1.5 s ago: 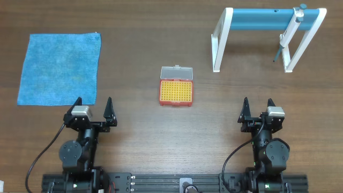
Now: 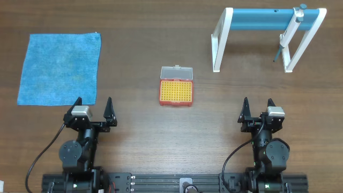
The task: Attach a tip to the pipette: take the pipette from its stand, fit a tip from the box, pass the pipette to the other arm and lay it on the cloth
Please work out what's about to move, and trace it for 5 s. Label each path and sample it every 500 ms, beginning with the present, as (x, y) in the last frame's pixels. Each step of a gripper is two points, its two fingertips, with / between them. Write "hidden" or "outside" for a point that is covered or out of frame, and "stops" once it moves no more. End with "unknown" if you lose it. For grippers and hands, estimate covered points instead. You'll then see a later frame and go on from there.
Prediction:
white and blue pipette: (290, 31) (290, 31) (290, 31) (281, 33) (235, 46) (189, 58) (170, 65) (169, 68) (169, 70) stops
robot's right gripper: (249, 99)/(270, 101) (271, 67)/(293, 72) (276, 38)/(297, 40) (283, 36)/(286, 37) (265, 43)/(269, 42) (171, 68)/(173, 66) (164, 65)/(167, 63) (163, 70)/(165, 68) (163, 73)/(165, 71) stops

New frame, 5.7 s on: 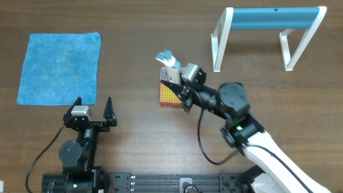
white and blue pipette: (174, 78) (190, 100) (191, 99) (187, 96) (184, 97) (181, 99) (168, 99) (155, 100) (123, 94) (72, 71) (47, 55)
yellow pipette tip: hidden (198, 142) (196, 142) (194, 140) (190, 140) (187, 141) (178, 140) (168, 140) (140, 138) hidden hidden
robot's left gripper: (80, 96)/(108, 96) (80, 96)/(108, 96) (106, 97)/(107, 94) (136, 40)/(138, 54) (174, 70)/(166, 96) (187, 66)/(182, 86) (191, 76)/(190, 79) (168, 50)/(169, 49) (103, 67)/(106, 66) (82, 72)/(86, 70) (47, 39)/(51, 39)
robot's right gripper: (166, 80)/(168, 77) (183, 110)/(186, 108) (183, 110)/(185, 108) (180, 102)/(182, 100) (186, 90)/(189, 89) (172, 110)/(173, 107) (172, 106)/(174, 104) (213, 86)/(228, 83) (213, 90)/(228, 87) stops

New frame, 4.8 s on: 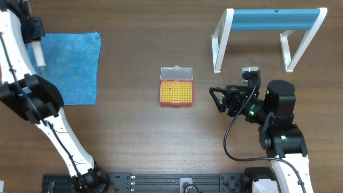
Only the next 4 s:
white and blue pipette: (38, 52) (61, 60) (55, 62) stops
robot's left gripper: (32, 35)/(36, 34) (61, 43)/(65, 44) (39, 36)/(69, 39) (66, 137)/(102, 142) (68, 122)/(104, 132) (84, 91)/(115, 96) (81, 95)/(111, 97) stops
robot's right gripper: (213, 88)/(227, 88) (214, 87)/(228, 88) (227, 82)/(244, 83) (254, 126)/(277, 128) (254, 126)/(277, 129) (254, 126)/(277, 129) (254, 126)/(277, 128) (248, 98)/(271, 98) (241, 100)/(262, 99)

